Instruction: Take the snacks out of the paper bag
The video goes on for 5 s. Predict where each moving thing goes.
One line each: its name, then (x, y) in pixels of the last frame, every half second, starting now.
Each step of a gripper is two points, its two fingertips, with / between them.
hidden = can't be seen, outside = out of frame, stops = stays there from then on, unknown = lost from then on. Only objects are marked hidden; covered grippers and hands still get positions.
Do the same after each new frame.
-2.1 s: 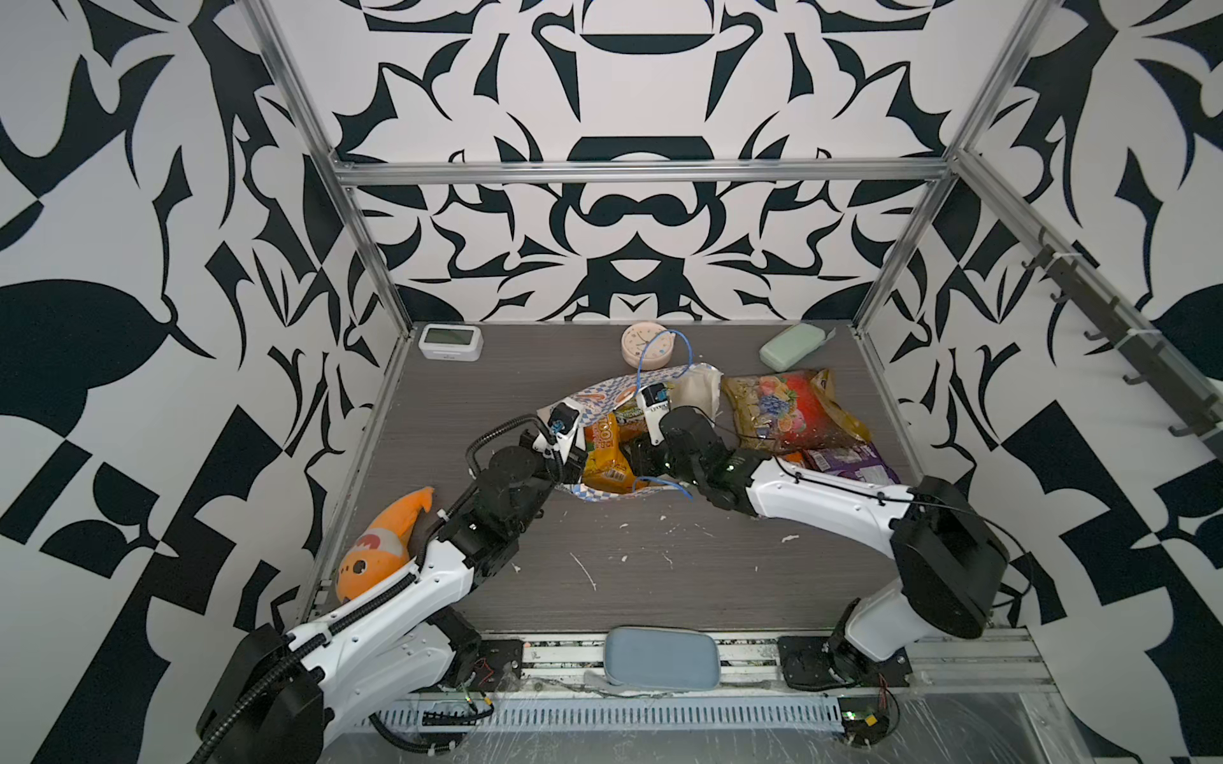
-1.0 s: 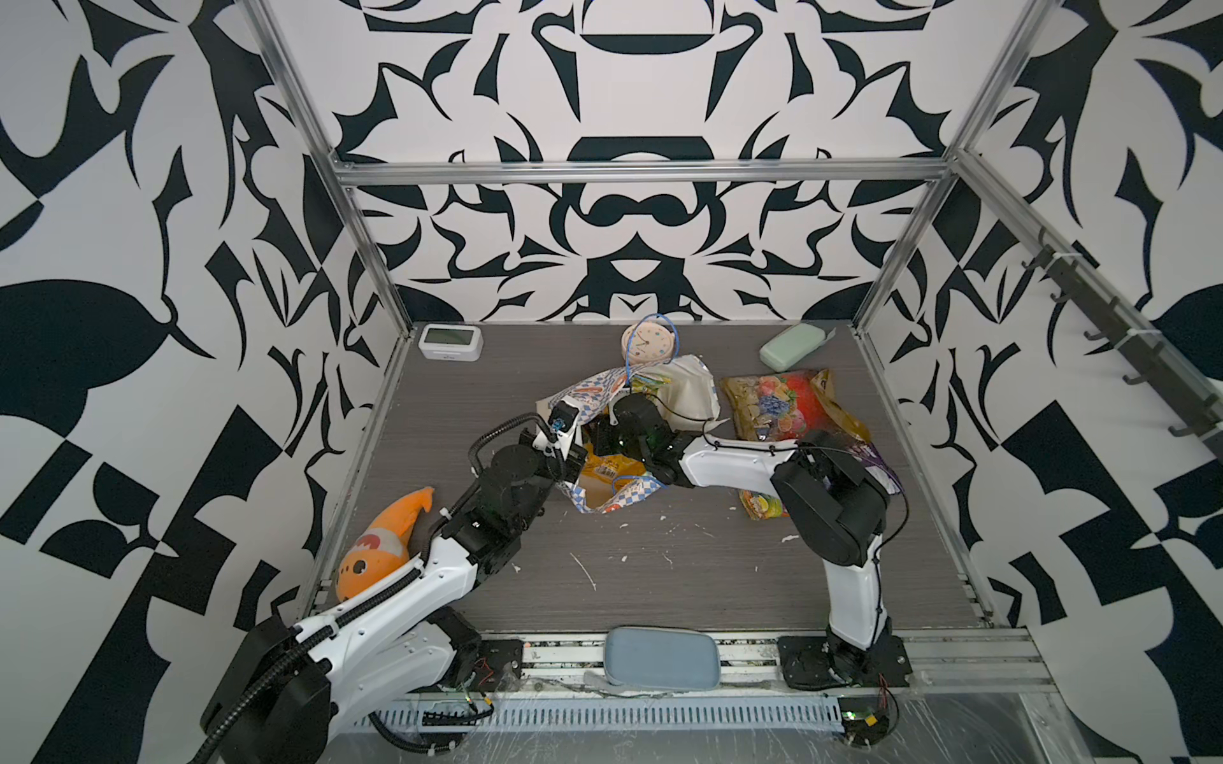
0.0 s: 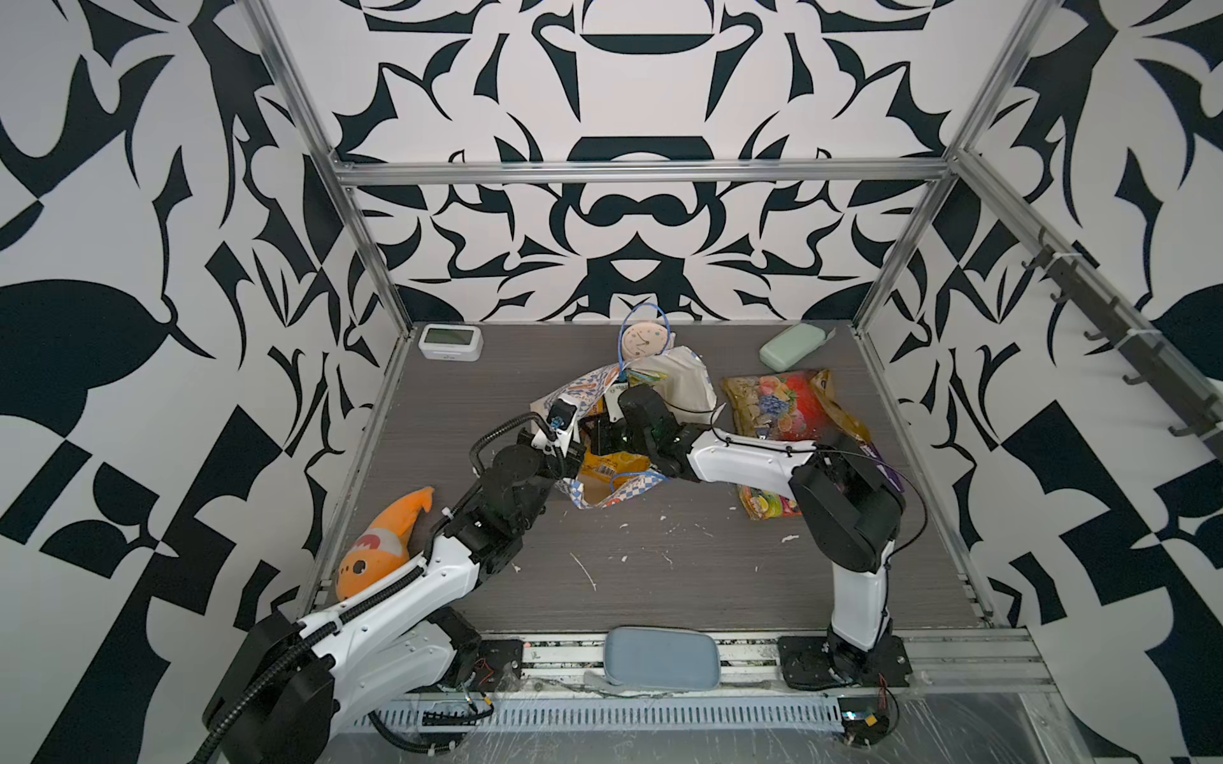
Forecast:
checkered paper bag with blue handles: (625, 422) (624, 422) (623, 422) (623, 422) (621, 420) (617, 420) (612, 419) (601, 415) stops
yellow snack bag: (613, 439) (613, 432) (610, 426) (606, 420) (606, 418) (610, 409) (614, 387) (647, 361) (692, 346) (743, 350) (711, 386)
orange-yellow snack bag: hidden (615, 470) (613, 469) (611, 466) (612, 460) (614, 454) (615, 443) (605, 438) stops
robot's left gripper: (575, 412)/(576, 412) (571, 409)/(572, 410) (561, 404)/(561, 404) (550, 398)/(551, 398) (538, 392)/(539, 392) (533, 388)/(533, 388) (525, 382)/(526, 382) (507, 381)/(508, 381) stops
robot's right gripper: (583, 427)/(583, 427) (585, 421)/(586, 421) (591, 413)/(592, 413) (607, 404)/(608, 404) (616, 400)/(616, 399) (620, 393)/(621, 392) (627, 370)/(628, 370) (665, 346)/(666, 346) (721, 331)/(721, 330) (762, 335)/(763, 335) (721, 368)/(722, 369)

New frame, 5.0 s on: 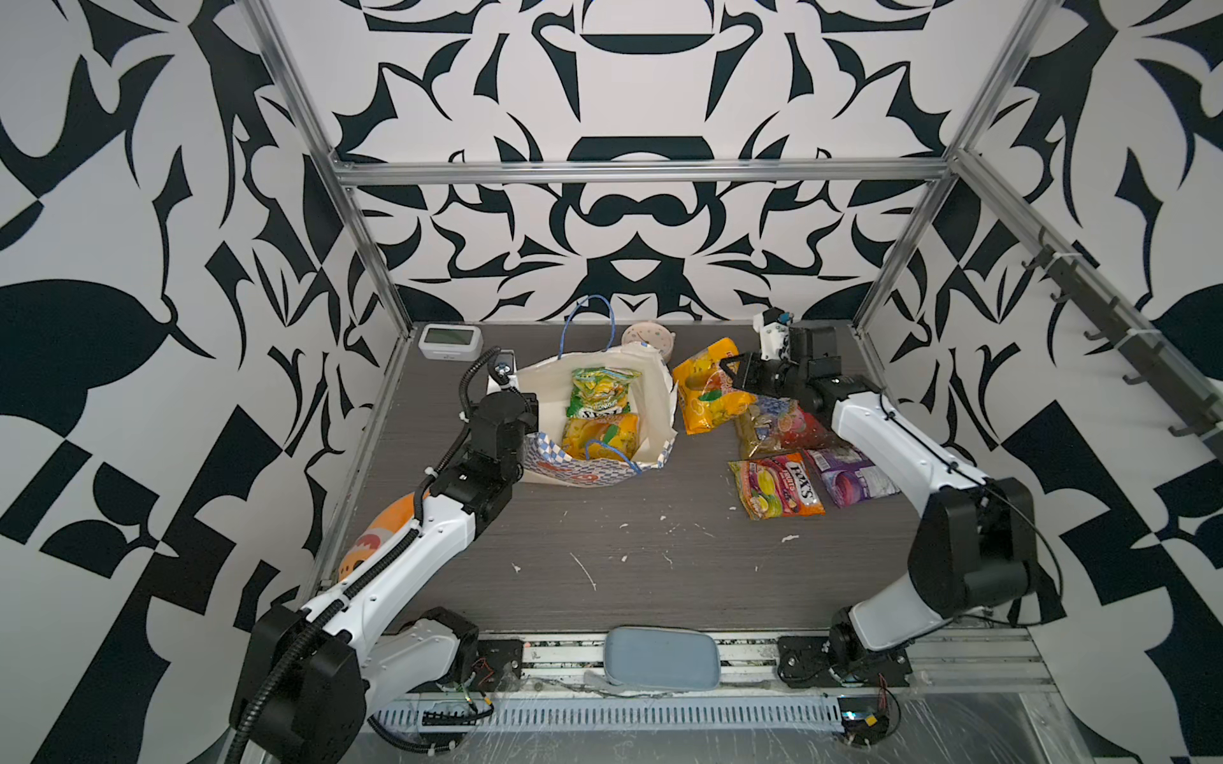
robot's left gripper: (505, 382)/(506, 382) (506, 382)/(506, 382) (504, 383)/(505, 383) (503, 384)/(504, 384) (503, 384)/(504, 384) (504, 384)/(505, 384) (507, 384)/(508, 384) (515, 383)/(516, 383) (532, 384)/(532, 384) stops
robot's right gripper: (721, 368)/(722, 369) (702, 382)/(702, 382) (708, 381)/(711, 382) (716, 386)/(725, 389) (727, 378)/(742, 382) (726, 379)/(738, 382) (716, 398)/(728, 400) (715, 358)/(727, 359) (621, 407)/(630, 394) (611, 409)/(625, 391) (605, 376)/(622, 353)

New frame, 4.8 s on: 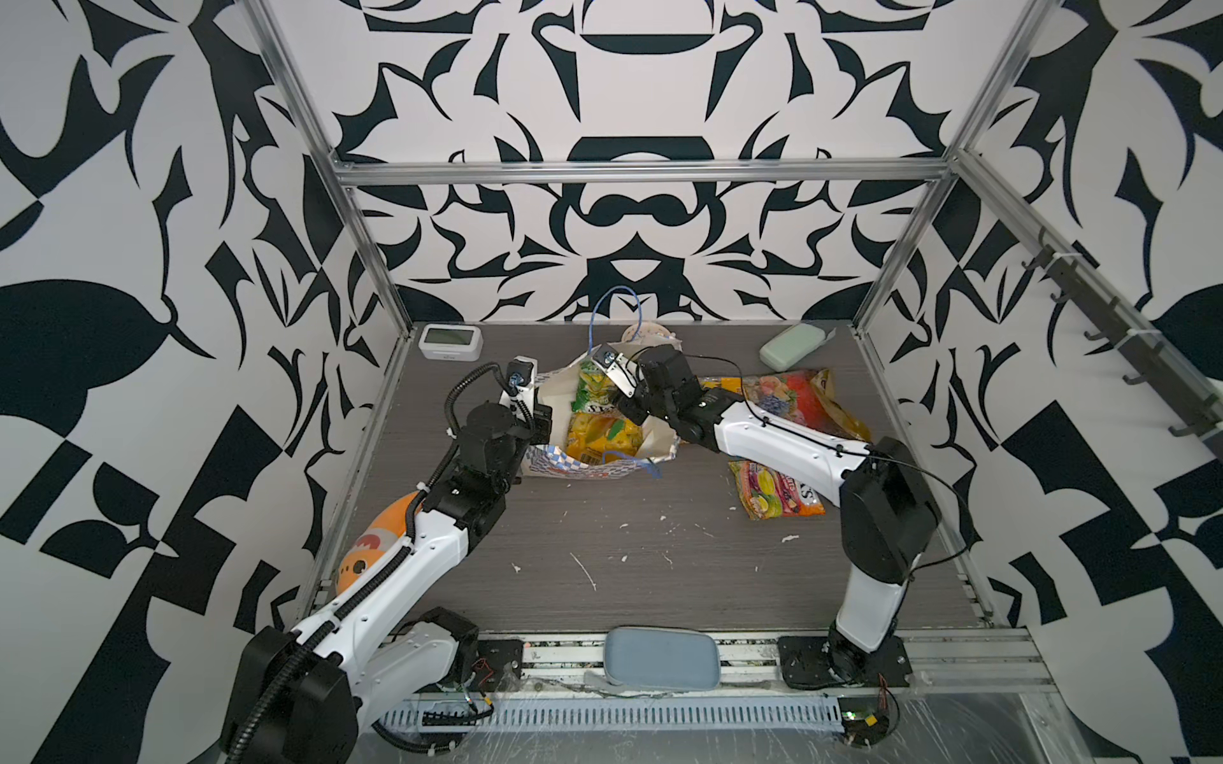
robot's right gripper: (609, 391)/(626, 369) (602, 362)/(619, 339) (606, 367)/(622, 346) (601, 377)/(618, 353) (607, 375)/(624, 350) (603, 396)/(608, 382) (588, 399)/(594, 378) (589, 371)/(597, 347) (591, 373)/(593, 367) (591, 370)/(592, 369) (598, 358)/(598, 357)

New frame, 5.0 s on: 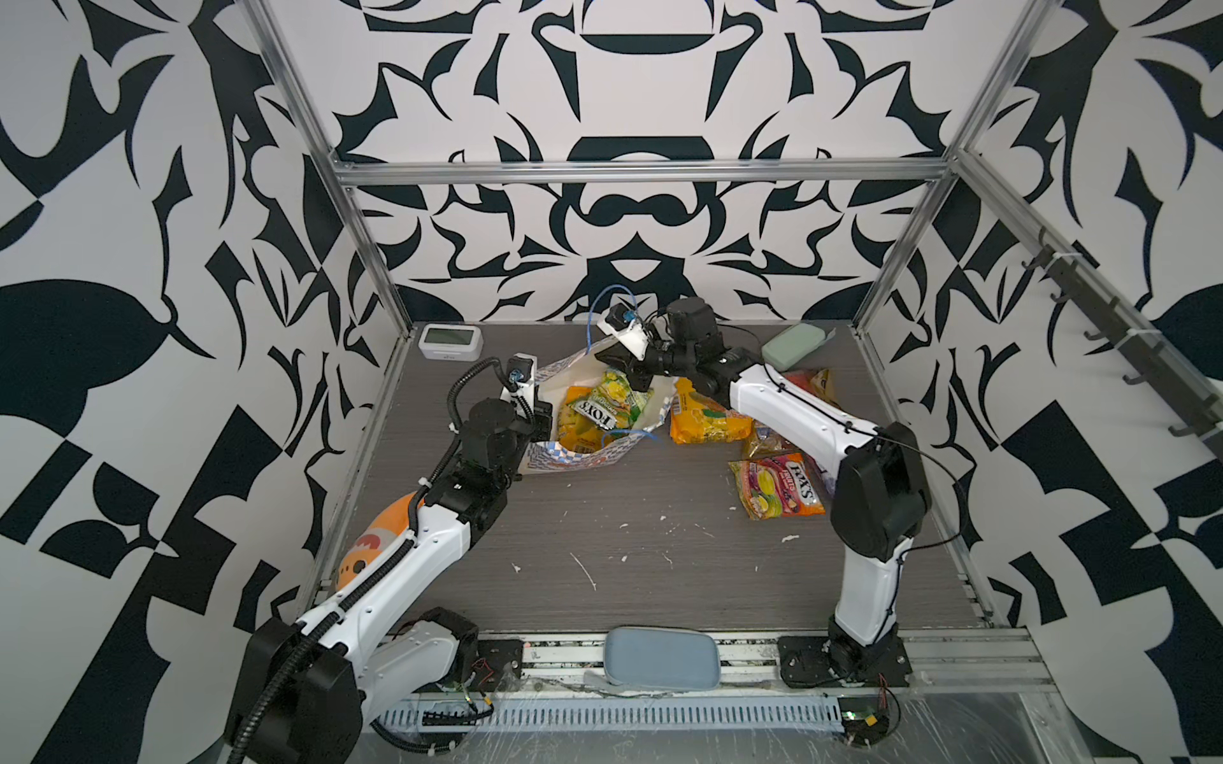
checkered paper bag with blue handles: (598, 401) (602, 403) (612, 417) (624, 436) stops
green Fox's candy bag: (608, 403) (610, 408) (621, 421) (635, 437) (636, 437) (639, 433) (640, 432) (644, 430) (646, 430) (639, 429) (626, 428)
orange-yellow snack bag: (590, 424) (593, 432) (603, 446) (615, 461) stops
robot's left gripper: (537, 383)/(538, 383) (539, 383)/(540, 383) (563, 410)/(564, 410) (576, 425)/(576, 426) stops
robot's right gripper: (598, 358)/(598, 357) (599, 381)/(615, 356) (606, 402)/(628, 381) (628, 422)/(647, 399) (639, 456)/(656, 440) (642, 483)/(652, 466) (632, 465)/(656, 443) (608, 464)/(636, 440) (631, 436)/(639, 431) (628, 431)/(628, 430) (618, 437)/(618, 436)

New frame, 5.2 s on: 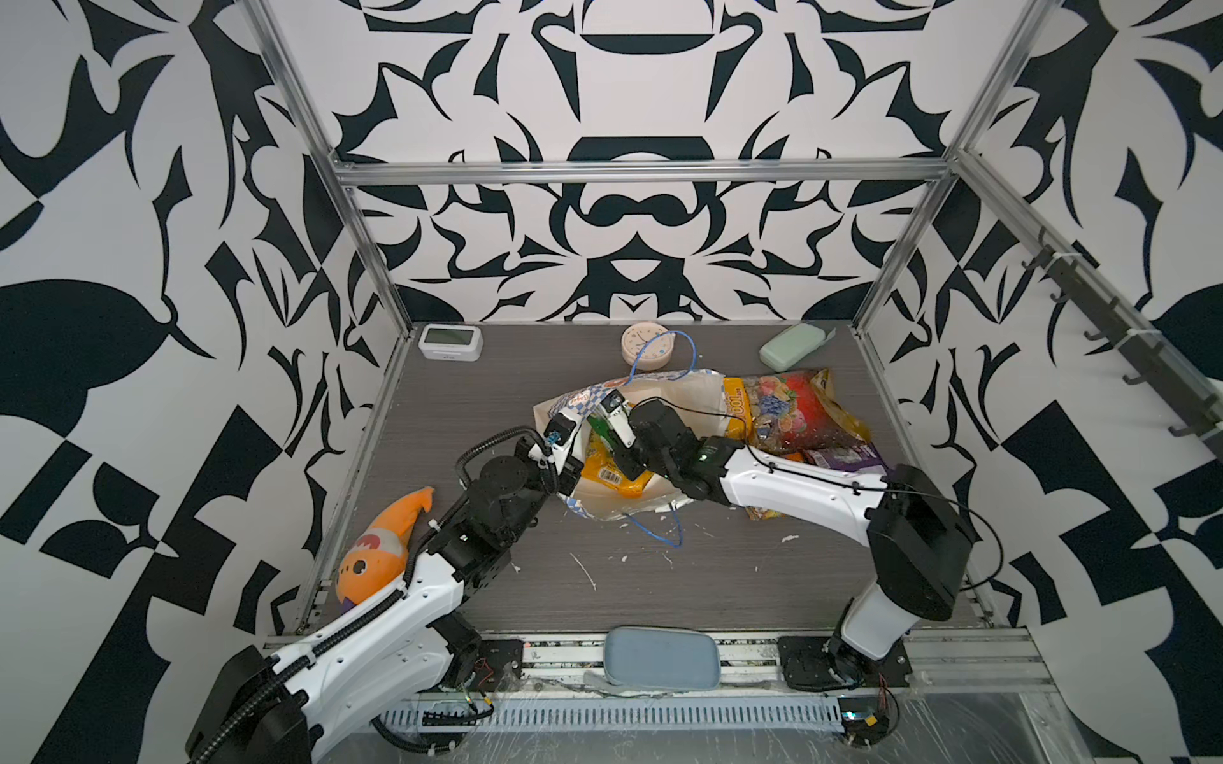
checkered paper bag with blue handles: (627, 439) (627, 435) (628, 430) (628, 429) (628, 431) (627, 434) (629, 445) (630, 455) (610, 443) (578, 412) (570, 401)
yellow snack bag: (720, 409) (720, 409) (720, 409) (720, 409) (720, 409) (721, 409) (730, 411) (739, 413) stops
green Fox's candy bag: (615, 428) (620, 425) (627, 424) (623, 431) (618, 441) (614, 451) (630, 458) (644, 465) (620, 452) (581, 423) (571, 410)
orange-yellow snack bag: (615, 464) (617, 461) (619, 457) (618, 460) (614, 462) (612, 464) (627, 466) (640, 468) (615, 456) (575, 427) (568, 414)
large red and gold snack bag: (795, 411) (795, 411) (795, 411) (795, 411) (795, 411) (796, 411) (804, 409) (813, 406) stops
robot's left gripper: (579, 424)/(580, 425) (580, 420)/(581, 420) (580, 417)/(581, 418) (577, 409)/(578, 409) (577, 409)/(577, 409) (576, 423)/(576, 423) (578, 437)/(578, 437) (584, 440)/(585, 440) (556, 428)/(557, 429) (503, 401)/(504, 401) (510, 397)/(511, 397)
robot's right gripper: (617, 433)/(617, 433) (624, 424)/(625, 424) (634, 418)/(635, 417) (629, 414)/(630, 414) (630, 407)/(630, 407) (614, 476)/(626, 456) (627, 483)/(644, 461) (662, 475)/(683, 445) (618, 475)/(637, 449) (561, 389)/(579, 372) (571, 429)/(589, 420)

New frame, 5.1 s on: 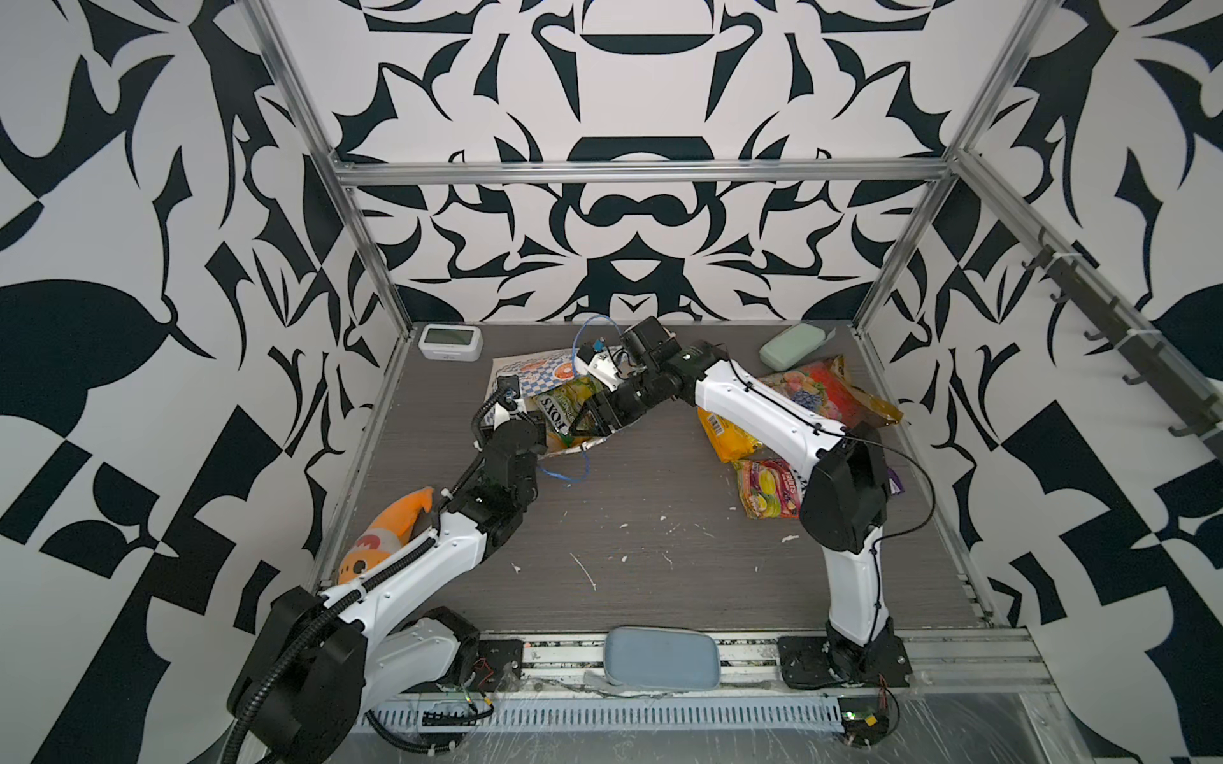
orange-yellow snack bag: (568, 413) (569, 413) (571, 413) (581, 403) (580, 392) (583, 398) (583, 393) (583, 397) (581, 400) stops
robot's left gripper: (510, 397)/(511, 397) (514, 398)/(515, 398) (519, 401)/(520, 401) (521, 403)/(521, 403) (532, 406)/(533, 406) stops
robot's right gripper: (571, 433)/(589, 424) (594, 455)/(601, 445) (581, 450)/(582, 449) (579, 477)/(580, 476) (587, 464)/(587, 464) (566, 446)/(585, 434) (556, 440)/(581, 422) (550, 421)/(573, 403) (568, 405)/(570, 403) (569, 405)/(570, 404) (577, 419)/(578, 418)

